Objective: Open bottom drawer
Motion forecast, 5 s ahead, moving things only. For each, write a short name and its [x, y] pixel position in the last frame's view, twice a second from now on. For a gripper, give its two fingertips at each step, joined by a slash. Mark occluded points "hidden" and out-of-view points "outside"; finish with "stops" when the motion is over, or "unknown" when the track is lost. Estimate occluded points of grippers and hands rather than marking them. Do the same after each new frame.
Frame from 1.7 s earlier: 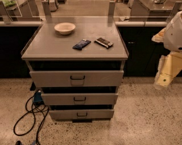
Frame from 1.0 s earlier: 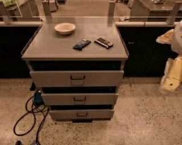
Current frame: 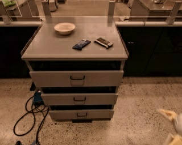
robot gripper with yellow fingers: [157, 110]/[163, 144] [146, 119]/[150, 144] [141, 123]/[145, 144] [138, 126]/[141, 144] [131, 129]/[133, 144] [118, 127]/[118, 144] [117, 128]/[115, 144] [127, 114]/[119, 144] [135, 108]/[126, 139] [141, 108]/[132, 135] [146, 108]/[138, 130]

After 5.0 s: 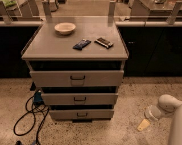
robot gripper with yellow fingers: [146, 108]/[138, 130] [140, 111]/[136, 134] [135, 114]/[135, 137] [117, 127]/[123, 144] [111, 135]/[117, 144] [110, 136]/[115, 144] [110, 131]/[112, 144] [112, 123]/[110, 144] [110, 116]/[107, 140] [109, 112]/[105, 135] [107, 110]/[104, 133]

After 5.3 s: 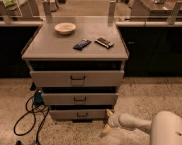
robot gripper with yellow fingers: [107, 109]/[103, 132] [107, 106]/[102, 127] [106, 105]/[101, 126] [101, 105]/[96, 125] [99, 105]/[94, 125] [100, 106]/[95, 125] [100, 106]/[95, 125] [99, 106]/[94, 121] [98, 108]/[94, 117] [97, 110]/[95, 116] [96, 110]/[95, 116]

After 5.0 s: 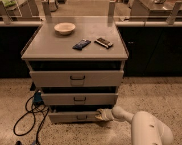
grey drawer with black handle: [81, 115] [81, 116] [81, 116] [81, 117] [82, 118] [81, 119] [81, 120] [82, 120] [82, 121] [82, 121] [81, 122]
robot gripper with yellow fingers: [96, 110]/[95, 116] [96, 112]/[95, 118] [96, 113]/[95, 120] [97, 115]/[95, 121] [97, 117]/[96, 123] [97, 119]/[96, 125] [97, 120]/[96, 126] [98, 120]/[96, 126] [98, 121]/[96, 127] [98, 122]/[96, 129] [98, 123]/[97, 130]

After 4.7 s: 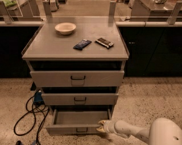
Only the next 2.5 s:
robot gripper with yellow fingers: [98, 123]/[96, 129] [98, 124]/[97, 130] [98, 125]/[97, 131] [99, 126]/[97, 133] stops

